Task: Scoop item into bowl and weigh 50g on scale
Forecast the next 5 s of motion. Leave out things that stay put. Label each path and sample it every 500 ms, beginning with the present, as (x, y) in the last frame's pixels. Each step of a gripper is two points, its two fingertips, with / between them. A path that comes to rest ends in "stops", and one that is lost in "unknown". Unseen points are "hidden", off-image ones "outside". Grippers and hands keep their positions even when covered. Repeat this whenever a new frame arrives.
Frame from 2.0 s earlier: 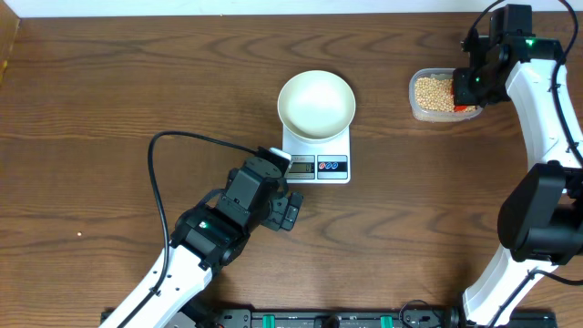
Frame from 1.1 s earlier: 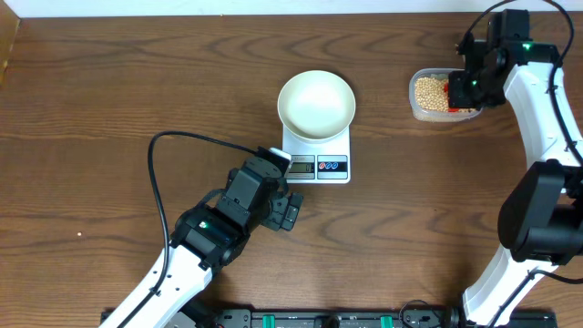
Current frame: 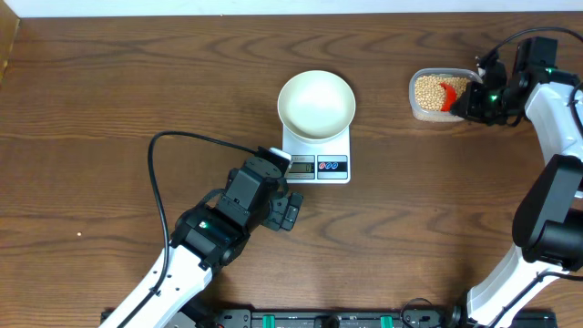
red measuring scoop: (449, 99) (448, 99) (454, 96) (458, 86) (450, 77) (415, 74) (365, 81) (339, 97) (331, 106) (326, 108) (322, 100)
robot's right gripper: (453, 109)/(453, 109) (449, 110)/(449, 110) (464, 105)/(464, 105) (473, 98)/(473, 98) (467, 91)/(467, 91) (433, 84)/(433, 84) (381, 93)/(381, 93) (356, 108)/(356, 108) (344, 111)/(344, 111) (337, 117)/(337, 117) (331, 112)/(331, 112)

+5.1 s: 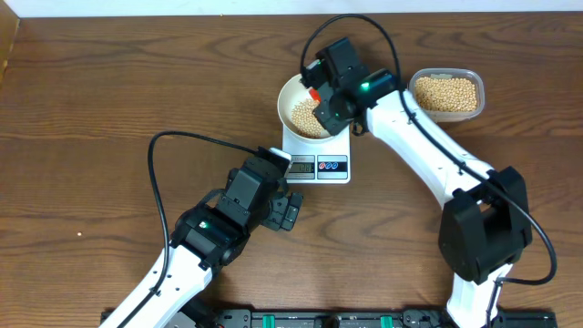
red measuring scoop: (321, 98) hidden (371, 77) (445, 64) (463, 76) (463, 87) (461, 92) (458, 94) (455, 95) stops
robot's right gripper: (330, 110)/(330, 110) (333, 100)/(333, 100) (365, 74)/(365, 74) (458, 73)/(458, 73) (463, 89)/(463, 89) (466, 95)/(466, 95) (463, 102)/(463, 102) (463, 102)/(463, 102) (456, 104)/(456, 104) (443, 105)/(443, 105) (464, 100)/(464, 100)

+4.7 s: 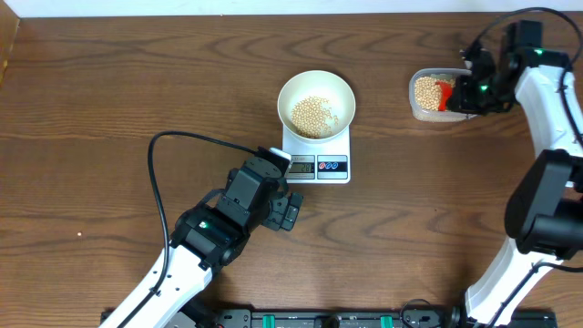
red measuring scoop: (447, 97) (454, 93) (459, 90) (460, 90) (461, 85) (439, 68) (379, 70) (348, 83) (326, 97) (323, 99) (321, 99)
robot's right gripper: (449, 104)/(449, 104) (469, 100)/(469, 100) (470, 99)/(470, 99) (467, 99)/(467, 99) (476, 96)/(476, 96) (461, 81)/(461, 81) (393, 80)/(393, 80) (349, 98)/(349, 98) (338, 105)/(338, 105) (336, 108)/(336, 108) (332, 107)/(332, 107)

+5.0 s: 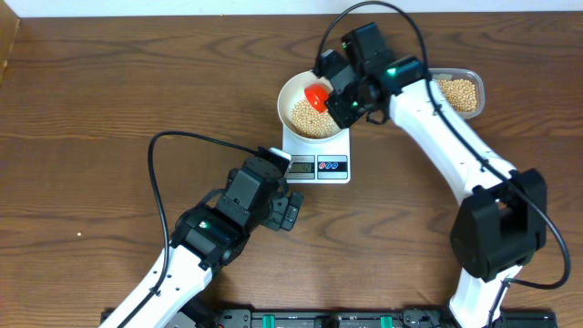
red measuring scoop: (321, 99) (341, 82) (337, 79) (334, 84) hidden hidden hidden (451, 79) (456, 83) stops
robot's right gripper: (332, 107)/(332, 107) (356, 91)/(356, 91) (355, 88)/(355, 88) (349, 94)/(349, 94) (335, 97)/(335, 97) (336, 94)/(336, 94) (435, 66)/(435, 66) (452, 95)/(452, 95) (436, 103)/(436, 103) (454, 101)/(454, 101) (464, 94)/(464, 94)

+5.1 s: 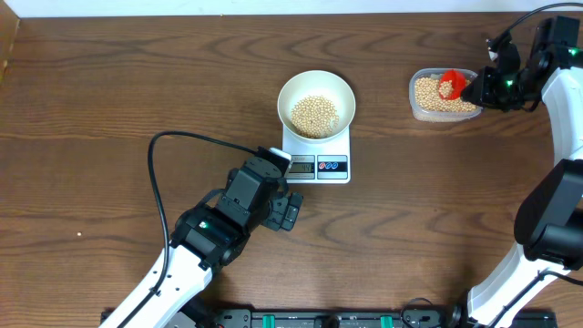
red measuring scoop: (455, 87) (435, 76) (405, 70) (358, 76) (335, 87) (336, 90) (335, 92) (337, 91) (334, 91) stops
robot's right gripper: (463, 94)/(463, 94) (453, 86)/(453, 86) (419, 80)/(419, 80) (373, 82)/(373, 82) (348, 98)/(348, 98) (350, 99)/(350, 99) (348, 101)/(348, 101) (350, 100)/(350, 100) (346, 100)/(346, 100) stops

